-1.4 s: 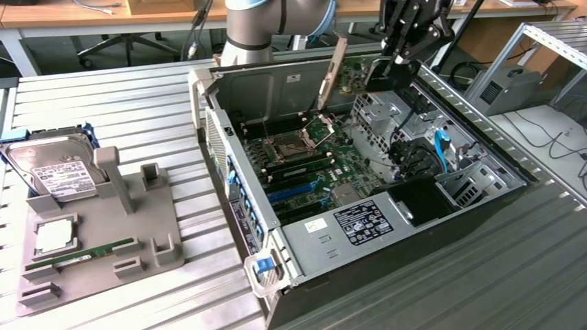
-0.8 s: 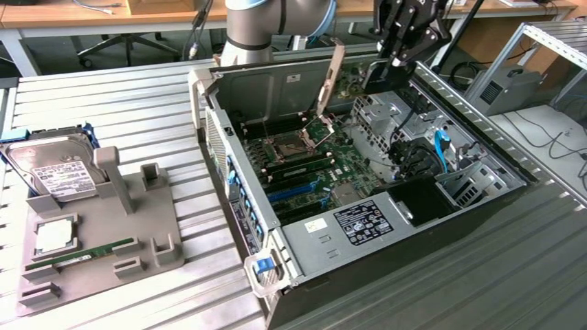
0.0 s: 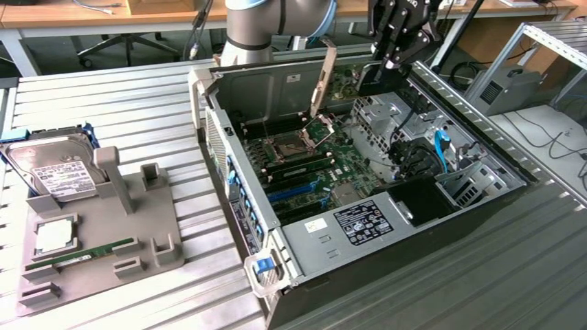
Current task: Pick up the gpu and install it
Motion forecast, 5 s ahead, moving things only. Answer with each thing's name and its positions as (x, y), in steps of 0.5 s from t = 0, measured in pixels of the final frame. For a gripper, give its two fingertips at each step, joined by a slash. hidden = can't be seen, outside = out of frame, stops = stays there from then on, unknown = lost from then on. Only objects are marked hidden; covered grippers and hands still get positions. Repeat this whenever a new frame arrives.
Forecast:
green graphics card with metal bracket: (360, 80) (358, 81) (356, 82) (355, 83) (354, 85) (353, 88) (352, 90) (351, 92) (350, 94) stops
gripper: (376, 68)/(382, 75) (372, 70)/(378, 77) (371, 71)/(377, 78) (371, 71)/(377, 78) (370, 72)/(376, 79) (369, 74)/(375, 81) (368, 77)/(374, 84) (366, 81)/(372, 88) stops

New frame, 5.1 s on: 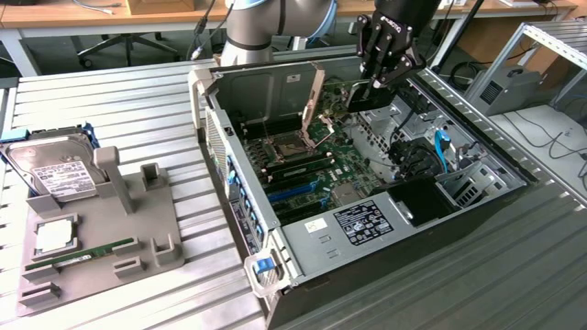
green graphics card with metal bracket: (349, 98) (347, 101) (346, 103) (344, 106) (343, 107) (341, 108) (339, 109) (336, 109) (334, 111) (332, 114) (329, 117)
gripper: (364, 86)/(370, 93) (364, 86)/(370, 93) (362, 89)/(368, 96) (360, 93)/(365, 100) (359, 95)/(364, 102) (358, 95)/(363, 102) (354, 96)/(360, 103) (352, 96)/(357, 104) (349, 98)/(355, 105) (348, 101)/(353, 108) (346, 104)/(351, 111)

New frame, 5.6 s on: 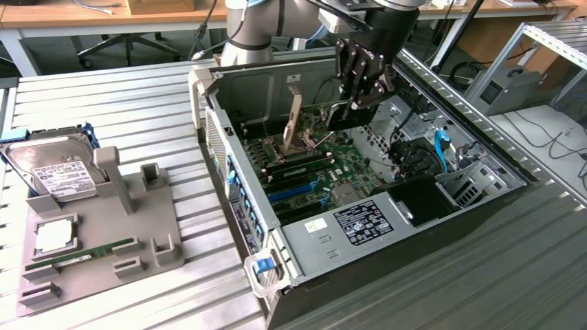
green graphics card with metal bracket: (327, 118) (326, 119) (324, 120) (326, 124) (324, 127) (323, 130) (322, 132) stops
gripper: (344, 106)/(349, 113) (341, 106)/(346, 113) (340, 107)/(345, 115) (342, 111)/(347, 118) (341, 114)/(346, 122) (340, 117)/(345, 125) (338, 120)/(343, 127) stops

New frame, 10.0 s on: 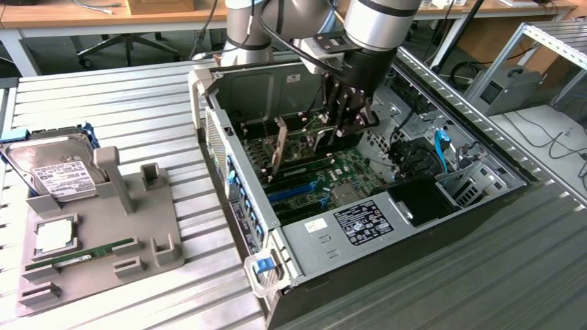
green graphics card with metal bracket: (314, 144) (312, 146) (311, 148) (310, 149) (309, 150) stops

